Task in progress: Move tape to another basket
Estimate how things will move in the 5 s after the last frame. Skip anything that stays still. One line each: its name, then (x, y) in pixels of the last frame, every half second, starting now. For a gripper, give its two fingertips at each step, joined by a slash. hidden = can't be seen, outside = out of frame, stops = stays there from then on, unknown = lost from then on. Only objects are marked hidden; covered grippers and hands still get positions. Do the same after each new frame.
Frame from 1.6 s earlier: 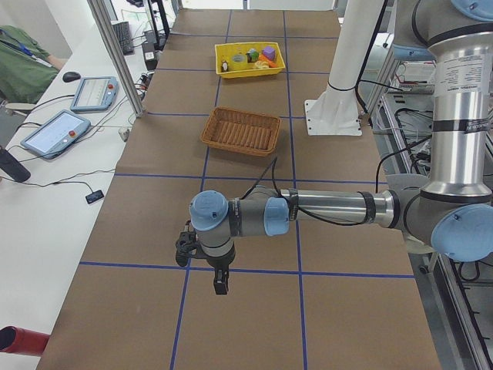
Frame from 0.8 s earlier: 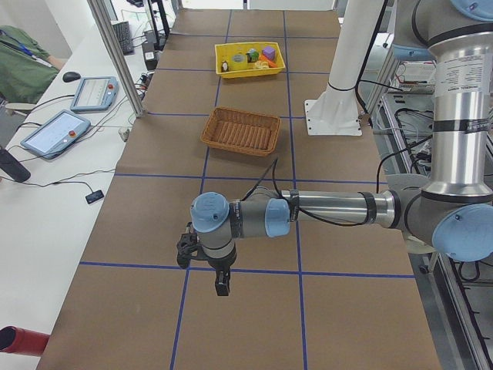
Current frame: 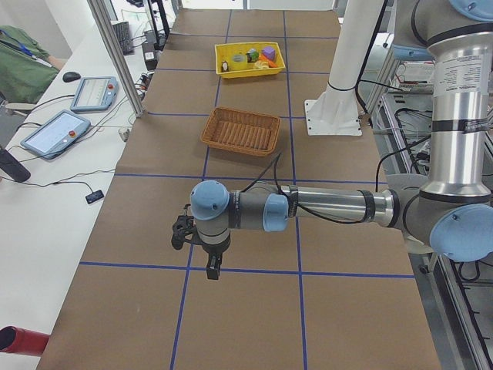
robot's left gripper: (216, 274)/(221, 245) (214, 274)/(220, 245) (214, 280)/(219, 252) (214, 283)/(219, 254) (214, 289)/(219, 261) stops
robot's right gripper: (233, 2)/outside (229, 21)/(222, 15) (234, 42)/(229, 36) (239, 54)/(234, 48) (240, 59)/(235, 53) (239, 60)/(235, 55) (233, 52)/(233, 52) (227, 40)/(227, 40) (234, 53)/(232, 51) (238, 61)/(234, 56) (237, 59)/(233, 55)

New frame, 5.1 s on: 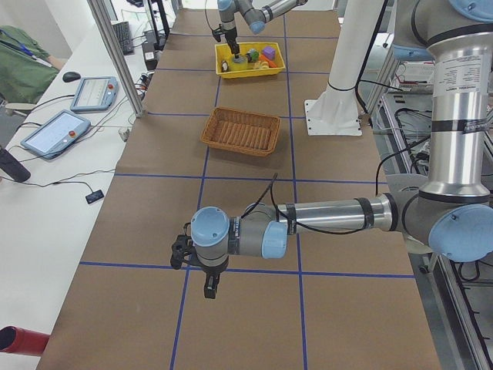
yellow tape roll: (240, 62) (238, 61) (233, 60) (228, 58) (224, 57) (232, 58) (242, 57) (252, 55) (258, 55) (260, 54) (262, 52)
robot's left gripper: (213, 291)/(219, 262) (213, 290)/(219, 261) (210, 287)/(217, 258) (189, 260)/(195, 233) (182, 225)/(187, 199) (187, 177)/(185, 151) (199, 134)/(192, 110) (224, 99)/(216, 77) (240, 69)/(231, 49) (250, 64)/(240, 45) (254, 62)/(245, 44)
robot's right gripper: (237, 59)/(233, 55) (235, 57)/(234, 56) (232, 51)/(231, 50) (226, 49)/(225, 49) (226, 57)/(225, 57) (234, 60)/(233, 62) (245, 60)/(244, 62) (253, 61)/(252, 63) (259, 61)/(259, 64) stops

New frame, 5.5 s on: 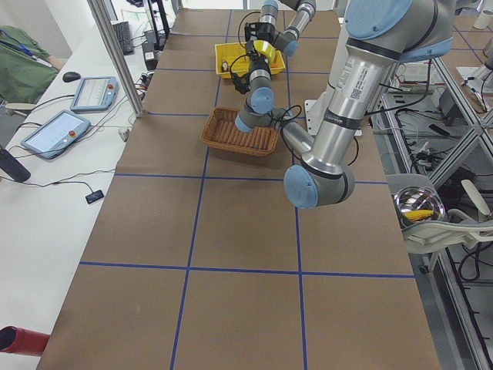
yellow tape roll: (263, 52) (264, 53) (264, 53) (264, 55) (264, 59) (255, 79) (246, 100) (242, 117) (239, 123) (237, 129) (235, 133)
robot's left gripper: (261, 60)/(251, 43) (263, 57)/(254, 41) (261, 50)/(257, 42) (260, 52)/(257, 47) (259, 54)/(257, 50) (250, 71)/(248, 66) (244, 93)/(243, 88) (240, 111)/(239, 107) (236, 123)/(235, 120) (233, 131)/(232, 121) (229, 138)/(230, 121)
robot's right gripper: (262, 61)/(262, 64) (262, 62)/(262, 65) (263, 62)/(263, 65) (264, 55)/(265, 67) (259, 52)/(260, 65) (235, 36)/(236, 46) (219, 22)/(218, 26) (214, 18)/(212, 16) (217, 20)/(214, 15) (219, 20)/(216, 15) (221, 16)/(219, 11)

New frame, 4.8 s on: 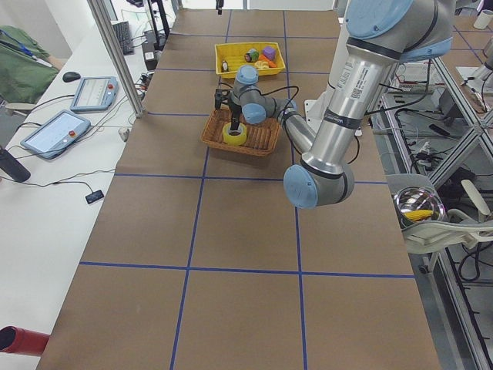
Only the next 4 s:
robot's left gripper: (232, 130)/(233, 114) (222, 166)/(226, 148) (210, 228)/(217, 205) (212, 295)/(220, 266) (209, 297)/(214, 267) (203, 290)/(207, 261) (204, 287)/(207, 259) (205, 276)/(208, 248) (214, 268)/(216, 241)
robot's right gripper: (219, 16)/(217, 12) (225, 18)/(222, 10) (233, 12)/(231, 6) (238, 10)/(236, 4) stops

